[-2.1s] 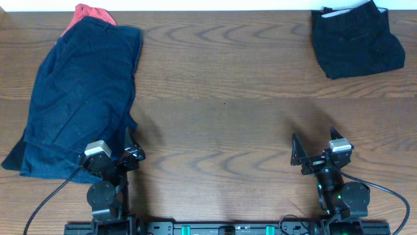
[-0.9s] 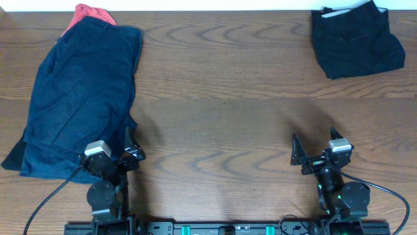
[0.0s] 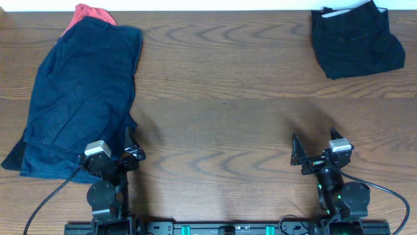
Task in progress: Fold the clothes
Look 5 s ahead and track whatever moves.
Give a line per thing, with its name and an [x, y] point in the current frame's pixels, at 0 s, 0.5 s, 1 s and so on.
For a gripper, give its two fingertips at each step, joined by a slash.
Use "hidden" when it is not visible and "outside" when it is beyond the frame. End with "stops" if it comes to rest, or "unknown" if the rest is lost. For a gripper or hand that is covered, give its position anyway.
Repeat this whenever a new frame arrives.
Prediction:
robot's left gripper: [98, 138]/[129, 129] [98, 138]/[129, 129] [98, 138]/[129, 129] [99, 138]/[130, 129] [97, 132]/[129, 122] [101, 106]/[135, 100] [106, 73]/[137, 70] [43, 66]/[74, 54] [44, 74]/[73, 64] [54, 75]/[62, 72] [61, 71]/[62, 70]
robot's right gripper: [294, 134]/[328, 128] [294, 134]/[329, 128] [299, 131]/[334, 127] [300, 131]/[335, 127] [299, 116]/[336, 110] [278, 77]/[308, 68] [269, 60]/[296, 52] [268, 66]/[294, 59] [261, 73]/[286, 66] stops

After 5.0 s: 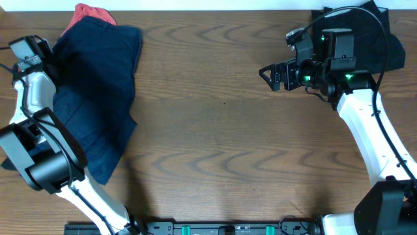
navy blue shorts: [83, 98] [117, 94] [151, 90] [181, 89] [207, 94] [212, 95] [212, 95] [212, 95] [217, 101] [222, 107] [228, 117]
robot's left gripper: [61, 72]/[61, 72] [148, 50]/[149, 50] [254, 74]/[254, 74] [279, 77]/[279, 77] [299, 75]/[318, 82] [211, 45]/[241, 43] [157, 61]/[186, 55] [152, 66]/[182, 61] [152, 64]/[182, 59] stops
robot's right gripper: [260, 72]/[284, 64] [269, 67]/[295, 60] [322, 53]/[350, 55] [332, 53]/[359, 56] [330, 53]/[356, 56] [318, 58]/[344, 59] [257, 89]/[281, 73] [254, 90]/[266, 81] [265, 90]/[265, 90] [290, 142]/[290, 142] [298, 166]/[319, 165]

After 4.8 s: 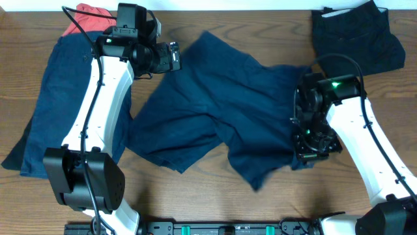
navy blue shorts: [225, 111] [232, 122] [233, 123] [234, 122] [242, 116] [250, 110] [254, 107] [252, 108] [250, 108] stops
robot's left gripper: [152, 63]/[182, 58] [152, 62]/[182, 57] [137, 67]/[166, 60] [141, 71]/[169, 65] [149, 76]/[177, 71] [155, 76]/[183, 72] [158, 88]/[185, 84] [138, 93]/[164, 86] [137, 88]/[154, 84] [140, 89]/[153, 86] [146, 84]/[147, 84]
robot's right gripper: [306, 165]/[308, 165] [287, 145]/[312, 145] [241, 82]/[267, 72] [235, 82]/[257, 70] [249, 75]/[273, 69] [281, 58]/[307, 68] [262, 60]/[286, 65] [262, 58]/[288, 60] [262, 60]/[288, 60] stops

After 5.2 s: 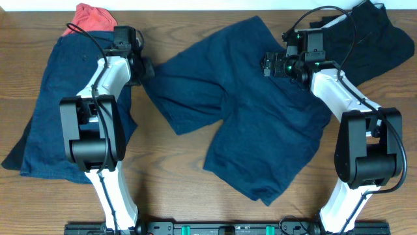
navy blue shorts: [246, 105] [235, 98] [232, 96] [231, 95] [231, 95] [230, 96] [229, 102] [227, 103] stops
robot's left gripper: [146, 72]/[146, 72] [140, 37]/[141, 37] [127, 49]/[154, 42] [126, 79]/[157, 73] [151, 88]/[183, 87] [161, 100]/[192, 101] [162, 100]/[193, 101] [160, 106]/[191, 108] [168, 127]/[196, 131] [189, 145]/[194, 147] [186, 138]/[187, 138]
robot's right gripper: [261, 62]/[287, 63] [261, 61]/[287, 62] [261, 50]/[287, 48] [264, 87]/[290, 85] [281, 105]/[310, 106] [286, 127]/[316, 132] [283, 145]/[313, 151] [283, 122]/[316, 126] [288, 107]/[321, 112] [288, 104]/[321, 108] [288, 104]/[321, 108]

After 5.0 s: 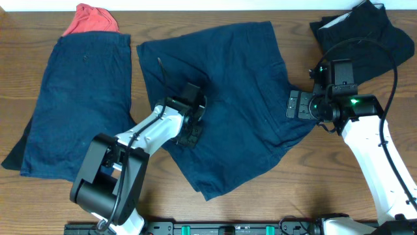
robot's left gripper: [186, 138]/[187, 138] [174, 110]/[175, 111] [167, 99]/[168, 100] [162, 84]/[163, 85] [156, 112]/[157, 112] [156, 81]/[157, 81] [161, 94]/[161, 94] [161, 97]/[161, 97] [151, 87]/[151, 87] [139, 83]/[160, 83] [153, 111]/[178, 113]
robot's right gripper: [288, 104]/[321, 108] [288, 102]/[321, 106] [288, 98]/[321, 102] [288, 92]/[320, 96] [288, 91]/[320, 95] [288, 90]/[320, 94] [287, 90]/[319, 94] [287, 89]/[319, 93] [287, 84]/[319, 88] [287, 82]/[319, 86] [293, 84]/[326, 89]

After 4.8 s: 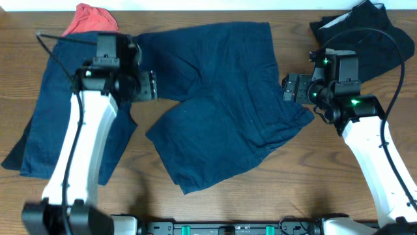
navy blue shorts: [220, 101] [220, 101] [220, 101] [221, 102] [222, 102] [222, 102] [222, 102] [222, 102] [222, 102] [220, 89] [214, 86]
robot's left gripper: [134, 91]/[159, 90] [174, 144]/[199, 150] [189, 175]/[210, 183] [187, 186]/[203, 190] [196, 192]/[197, 192] [195, 193]/[207, 195] [196, 194]/[214, 200] [197, 194]/[206, 196] [198, 189]/[198, 189] [171, 141]/[172, 141] [157, 141]/[158, 141]
robot's right gripper: [284, 82]/[316, 86] [306, 87]/[339, 95] [304, 88]/[337, 96] [302, 90]/[334, 97] [302, 91]/[334, 99] [302, 92]/[334, 100] [301, 92]/[333, 100] [301, 92]/[333, 99] [301, 92]/[333, 99] [301, 94]/[331, 102] [286, 118]/[305, 125]

